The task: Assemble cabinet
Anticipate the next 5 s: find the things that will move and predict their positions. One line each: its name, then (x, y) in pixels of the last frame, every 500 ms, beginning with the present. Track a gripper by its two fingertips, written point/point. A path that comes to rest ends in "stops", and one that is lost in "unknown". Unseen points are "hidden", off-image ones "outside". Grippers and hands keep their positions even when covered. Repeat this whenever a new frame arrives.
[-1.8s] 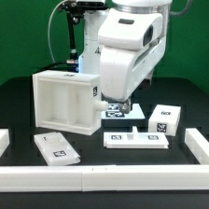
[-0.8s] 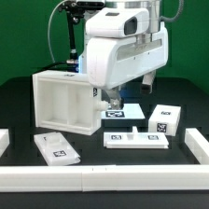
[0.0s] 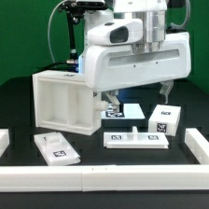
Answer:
white door panel with handle: (136, 139) (136, 139) (136, 139) (136, 139) (138, 139) (143, 133) (151, 116) (161, 102) (163, 98) (159, 98) (149, 98)
gripper: (122, 111)/(159, 104) (120, 113)/(160, 107) (118, 122)/(159, 117) (120, 136)/(160, 132) (130, 135)/(150, 133) (140, 132)/(143, 132) (151, 106)/(154, 105) (159, 98)/(163, 97) (161, 92)/(164, 92) (158, 91)/(161, 91) (152, 92)/(155, 92)

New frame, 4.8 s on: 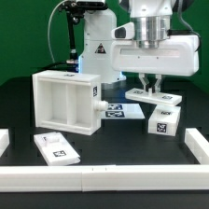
white door panel with handle: (153, 97) (143, 100) (132, 103) (128, 109) (126, 114) (125, 119) stops
white rectangular cabinet top block: (165, 120) (165, 120) (165, 120) (165, 120) (165, 120) (165, 120) (165, 120) (165, 120) (165, 120) (165, 120) (167, 113)
gripper: (151, 92)/(154, 92) (143, 92)/(145, 92) (132, 97)/(134, 97) (124, 104)/(125, 105) (121, 104)/(127, 106) (132, 103)/(156, 106) (140, 106)/(169, 110) (157, 107)/(192, 110) (147, 111)/(184, 112) (149, 118)/(185, 120) (151, 119)/(183, 121)

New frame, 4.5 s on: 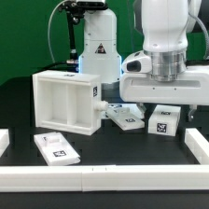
white door panel with handle: (57, 149) (57, 149) (57, 149) (57, 149) (57, 149) (57, 149) (57, 149) (57, 149) (54, 149) (50, 148) (49, 148)
white rectangular cabinet top block: (165, 120) (167, 113) (169, 106) (162, 103) (154, 101) (136, 108) (124, 118) (116, 126) (100, 138) (87, 145) (87, 146)
gripper: (149, 118)/(185, 120) (151, 119)/(183, 121) (157, 107)/(183, 108) (161, 101)/(187, 102) (135, 100)/(165, 98) (119, 111)/(149, 106) (112, 116)/(144, 110) (98, 132)/(128, 124) (88, 146)/(116, 137) (70, 149)/(100, 140) (68, 142)/(104, 131)

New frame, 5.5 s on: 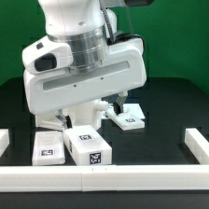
gripper: (71, 126)/(113, 113) (73, 115)/(116, 105) (72, 110)/(113, 103) (72, 107)/(111, 102) (75, 104)/(112, 103) (75, 105)/(112, 106) (74, 111)/(110, 113) (75, 115)/(110, 119) (79, 117)/(114, 121) (80, 116)/(112, 120) (90, 117)/(102, 119)

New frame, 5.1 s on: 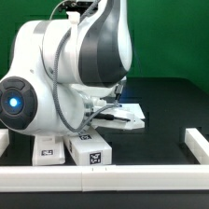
white cabinet body with shelf: (66, 102) (69, 94) (84, 75) (112, 67) (119, 67) (123, 65) (129, 73) (136, 81) (148, 99) (149, 108) (148, 112)
gripper: (93, 118)/(99, 118) (96, 110)/(97, 110) (116, 87)/(118, 87) (137, 89)/(139, 89) (147, 90)/(148, 90) (150, 86)/(152, 87) (159, 95)/(160, 95) (167, 98)/(168, 98) (183, 113)/(184, 113) (182, 118)/(184, 117) (183, 120)/(184, 120)

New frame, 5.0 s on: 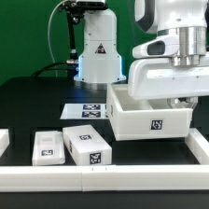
white cabinet body with shelf: (148, 112) (137, 124) (135, 126) (134, 128) (134, 128) (134, 128) (134, 128) (134, 127) (137, 116) (138, 112) (145, 111)
gripper: (183, 120)/(184, 120) (171, 133)/(173, 133) (168, 134)/(169, 134) (155, 115)/(182, 113) (135, 105)/(176, 102) (85, 114)/(125, 111) (83, 120)/(115, 117) (97, 119)/(101, 118) (101, 108)/(105, 107) (103, 105)/(107, 105) (105, 101)/(110, 101)

